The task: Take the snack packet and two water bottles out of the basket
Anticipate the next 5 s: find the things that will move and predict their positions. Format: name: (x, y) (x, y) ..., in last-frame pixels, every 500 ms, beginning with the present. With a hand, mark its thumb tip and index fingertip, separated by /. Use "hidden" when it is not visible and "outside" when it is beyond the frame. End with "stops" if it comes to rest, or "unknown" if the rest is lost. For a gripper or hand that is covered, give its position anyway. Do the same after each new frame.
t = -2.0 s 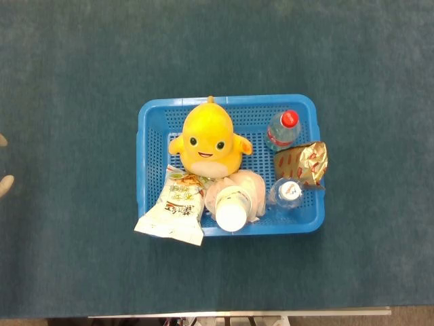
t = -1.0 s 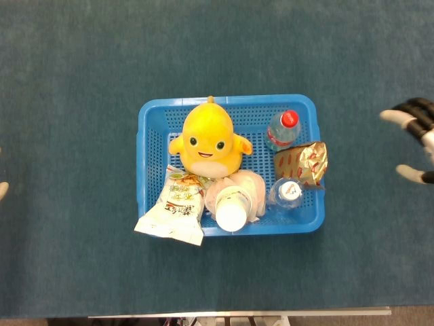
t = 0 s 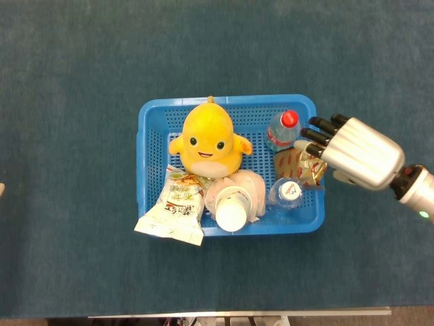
gold snack packet: (301, 165) (301, 166) (298, 166) (293, 159) (308, 150) (367, 139) (397, 184) (374, 178) stops
right robot hand: (336, 174)/(296, 144) (324, 177)/(289, 151) (317, 177)/(289, 156) (321, 175)/(295, 155) (342, 173)/(317, 148) (399, 169)/(377, 139) (433, 173)/(410, 126) (369, 165)/(328, 120) (333, 145)/(297, 106) (314, 139)/(278, 102) (300, 137)/(265, 101)

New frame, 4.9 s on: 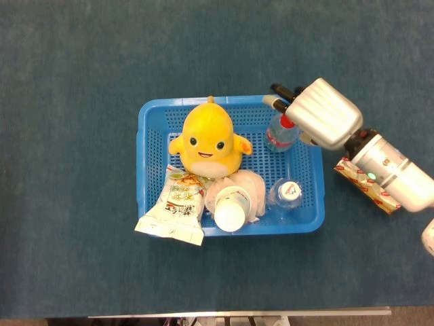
red-capped clear bottle: (281, 132) (281, 132) (281, 132) (279, 132) (274, 132) (275, 128) (296, 123) (368, 126) (372, 170) (330, 218) (323, 219)
left robot hand: outside outside outside outside outside outside (5, 189)/(0, 154) (18, 185)/(12, 151) (14, 188)/(7, 153) (12, 186)/(5, 152) (6, 187)/(1, 153)
right robot hand: (302, 137)/(265, 99) (293, 139)/(264, 109) (295, 134)/(271, 106) (290, 135)/(273, 111) (290, 135)/(281, 117) (292, 134)/(285, 115) (316, 134)/(309, 113) (387, 141)/(379, 114) (410, 162)/(386, 117) (361, 163)/(322, 109) (319, 194)/(273, 155)

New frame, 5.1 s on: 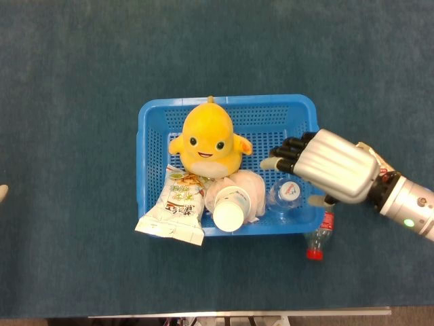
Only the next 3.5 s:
white-capped clear bottle: (285, 194) (285, 194) (290, 197) (288, 191) (290, 178) (319, 157) (375, 156) (384, 143)
right robot hand: (311, 200)/(263, 164) (305, 209)/(258, 177) (302, 213)/(275, 188) (299, 206)/(276, 183) (302, 194)/(279, 167) (331, 177)/(309, 144) (382, 175)/(366, 141) (408, 169)/(386, 111)

